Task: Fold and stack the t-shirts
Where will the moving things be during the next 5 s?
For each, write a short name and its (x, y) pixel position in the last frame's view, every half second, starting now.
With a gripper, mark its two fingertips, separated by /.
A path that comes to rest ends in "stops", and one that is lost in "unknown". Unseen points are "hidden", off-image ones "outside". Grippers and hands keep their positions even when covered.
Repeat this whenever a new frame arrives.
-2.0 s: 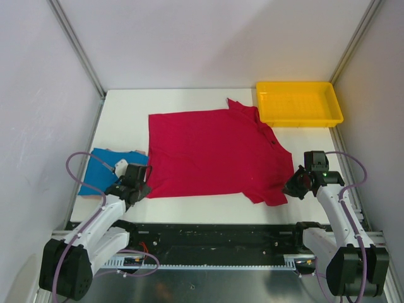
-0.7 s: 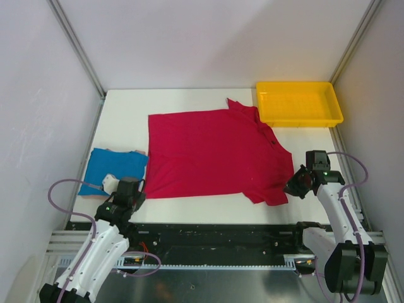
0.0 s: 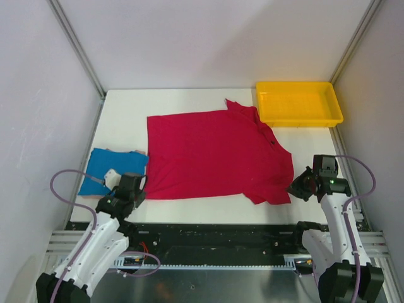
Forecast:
red t-shirt: (218, 155) (217, 150) (217, 145) (217, 143) stops
robot's left gripper: (140, 195)/(140, 195) (146, 167)/(146, 167) (144, 156)/(144, 156) (144, 157)/(144, 157) (145, 155)/(152, 150) (147, 159)/(151, 156) (141, 160)/(147, 156) (147, 160)/(153, 156) (151, 158)/(151, 158) (149, 153)/(149, 153) (145, 152)/(145, 152)
robot's right gripper: (287, 189)/(287, 189) (275, 160)/(275, 160) (278, 147)/(278, 147) (282, 146)/(282, 146) (279, 148)/(279, 148) (278, 148)/(278, 148) (278, 149)/(278, 149) (278, 149)/(278, 149) (278, 149)/(278, 149) (279, 149)/(279, 149) (284, 146)/(284, 146)

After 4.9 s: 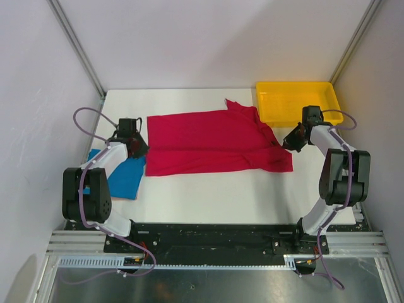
robot's left gripper: (146, 152)/(146, 152) (146, 152)/(146, 152) (143, 152)/(152, 146) (152, 155)/(154, 153) (158, 162)/(159, 161) (159, 161)/(160, 159) stops
robot's right gripper: (283, 147)/(283, 147) (282, 143)/(282, 143) (275, 141)/(279, 145) (276, 143)/(279, 145) (261, 157)/(264, 159) (273, 156)/(279, 161) (271, 151)/(277, 156) (266, 148)/(271, 152) (260, 134)/(264, 138) (255, 130)/(260, 134) (264, 148)/(265, 148)

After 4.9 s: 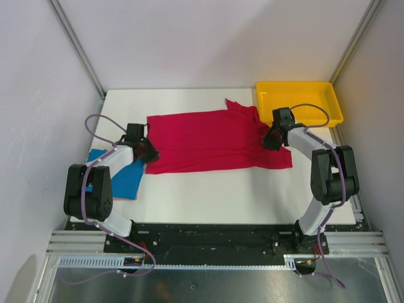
robot's left gripper: (158, 158)/(159, 157) (158, 158)/(159, 157) (158, 158)/(159, 157) (157, 157)/(158, 156) (156, 157)/(158, 155) (156, 158)/(158, 156) (156, 158)/(158, 156) (156, 158)/(158, 157) (153, 169)/(158, 165) (146, 174)/(152, 168) (148, 176)/(153, 171)
robot's right gripper: (263, 146)/(264, 147) (262, 151)/(262, 151) (254, 145)/(255, 146) (247, 132)/(248, 133) (260, 132)/(263, 135) (287, 168)/(290, 173) (287, 165)/(290, 170) (287, 163)/(290, 167) (292, 165)/(292, 165) stops

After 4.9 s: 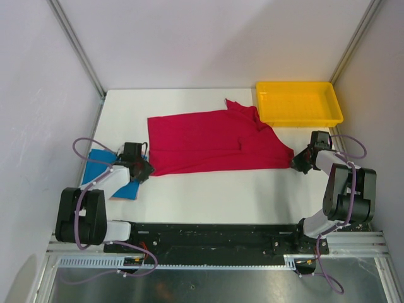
red t-shirt: (217, 141) (219, 143) (220, 158) (218, 171) (218, 172) (218, 172) (219, 172) (220, 171) stops
robot's left gripper: (148, 176)/(153, 171) (153, 173)/(153, 173) (146, 186)/(146, 186) (142, 202)/(142, 202) (136, 192)/(144, 182) (159, 184)/(169, 179) (167, 189)/(177, 185) stops
robot's right gripper: (292, 166)/(292, 166) (294, 170)/(294, 170) (305, 186)/(305, 186) (298, 205)/(299, 205) (297, 183)/(302, 190) (264, 157)/(265, 157) (271, 154)/(271, 154) (279, 148)/(281, 149) (282, 142)/(283, 142) (285, 155)/(285, 155) (287, 150)/(287, 150)

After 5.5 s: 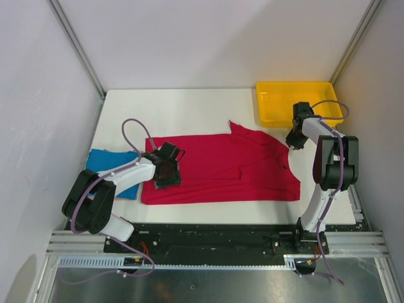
robot's left gripper: (165, 187)/(177, 184) (166, 182)/(179, 179) (166, 148)/(178, 144) (183, 146)/(193, 143) (192, 149)/(202, 148) (188, 148)/(198, 146) (163, 136)/(173, 133) (151, 134)/(160, 131) (151, 136)/(158, 133) (151, 135)/(157, 132) (152, 134)/(153, 134)
robot's right gripper: (291, 147)/(294, 148) (270, 139)/(273, 141) (255, 133)/(259, 134) (259, 133)/(260, 134) (278, 142)/(278, 142) (265, 134)/(271, 136) (266, 130)/(272, 132) (263, 126)/(270, 128) stops

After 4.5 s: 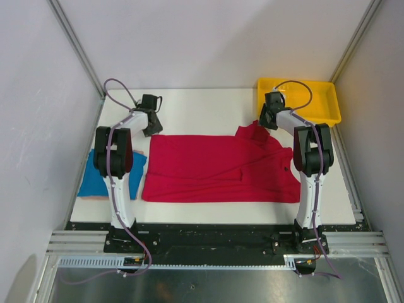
red t-shirt: (221, 167) (221, 167) (221, 167) (221, 167) (221, 167) (221, 167) (222, 165) (224, 162) (224, 160) stops
robot's left gripper: (151, 135)/(157, 132) (152, 134)/(152, 134) (152, 134)/(152, 134) (152, 134)/(152, 134) (152, 134)/(152, 134) (153, 134)/(153, 134) (151, 130)/(151, 130) (152, 126)/(152, 126) (149, 120)/(149, 120) (149, 123)/(149, 123) (149, 126)/(149, 126)
robot's right gripper: (262, 125)/(269, 127) (262, 125)/(269, 127) (262, 125)/(269, 127) (260, 126)/(267, 127) (261, 128)/(263, 128) (264, 128)/(264, 128) (276, 115)/(276, 115) (279, 115)/(279, 115) (280, 114)/(280, 114) (283, 117)/(283, 117) (290, 118)/(290, 118)

